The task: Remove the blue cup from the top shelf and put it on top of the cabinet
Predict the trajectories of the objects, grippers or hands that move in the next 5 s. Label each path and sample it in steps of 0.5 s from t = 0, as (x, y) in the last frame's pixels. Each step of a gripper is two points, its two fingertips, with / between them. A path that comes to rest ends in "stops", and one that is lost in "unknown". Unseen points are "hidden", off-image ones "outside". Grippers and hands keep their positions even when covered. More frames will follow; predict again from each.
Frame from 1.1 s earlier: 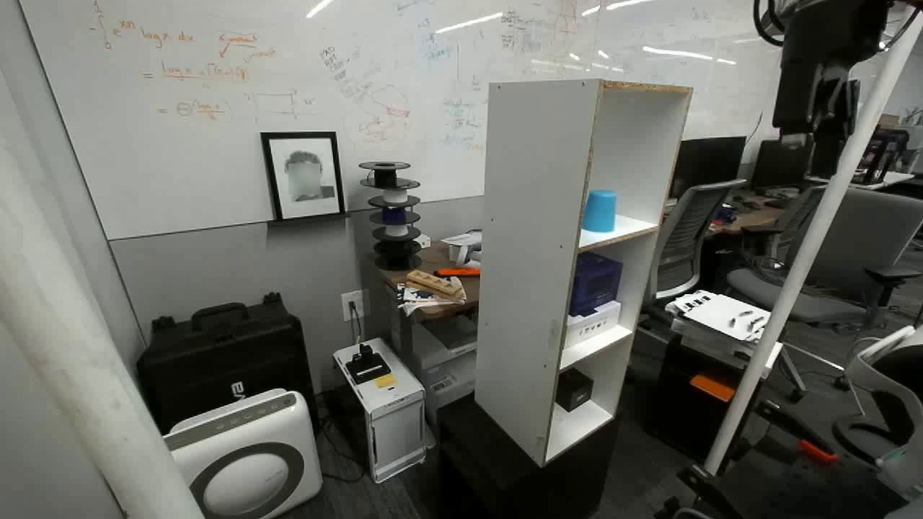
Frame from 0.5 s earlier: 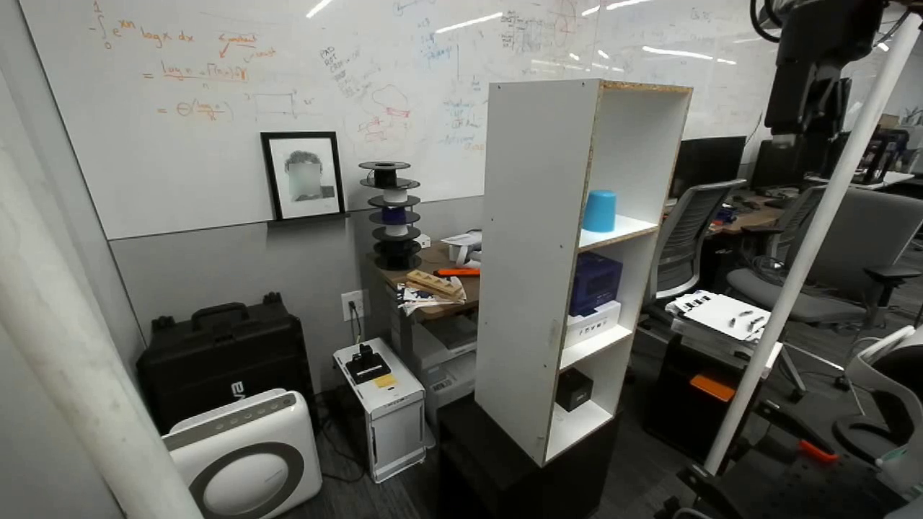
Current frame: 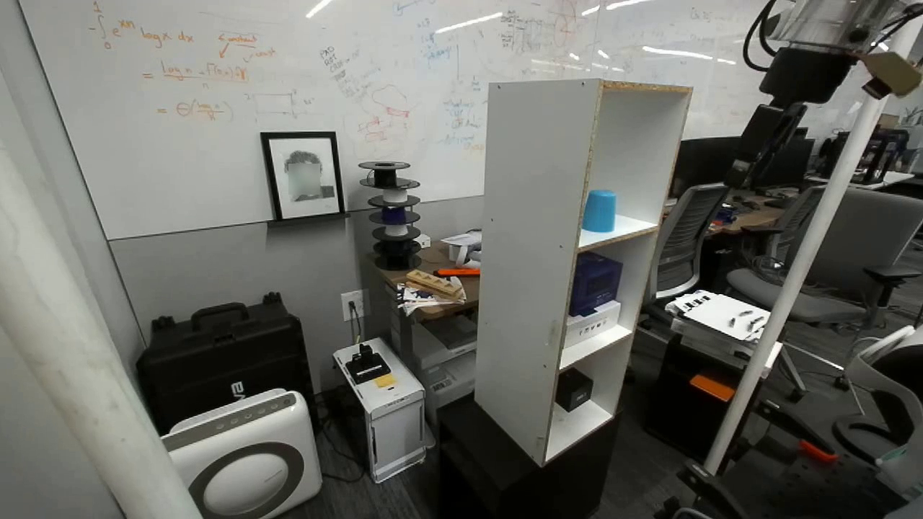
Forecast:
blue cup: (600, 211) (600, 211) (600, 211) (600, 211) (600, 211) (607, 213) (613, 216) (625, 219) (651, 196) (691, 109) (698, 51)
gripper: (751, 177)/(733, 187) (696, 177)/(673, 180) (646, 191)/(621, 190) (632, 202)/(606, 203) (630, 211)/(604, 211) (621, 214)/(593, 214) (614, 215)/(592, 215) (640, 222)/(619, 224) (670, 210)/(647, 210) (703, 130)/(678, 121) (749, 4)/outside

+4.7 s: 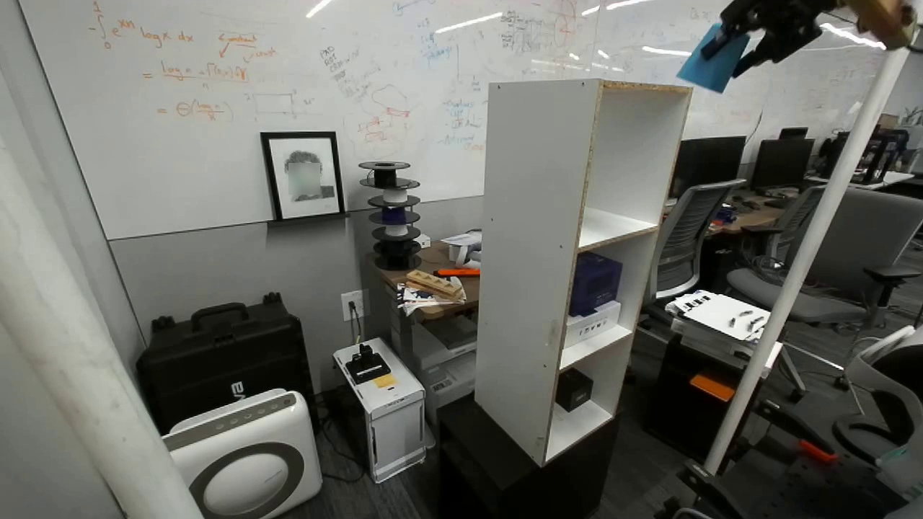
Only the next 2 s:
blue cup: (714, 58) (685, 45) (655, 39) (650, 51) (646, 62)
gripper: (731, 70)/(706, 54) (728, 4)/outside (672, 50)/(643, 35) (670, 56)/(635, 45) (676, 44)/(635, 32)

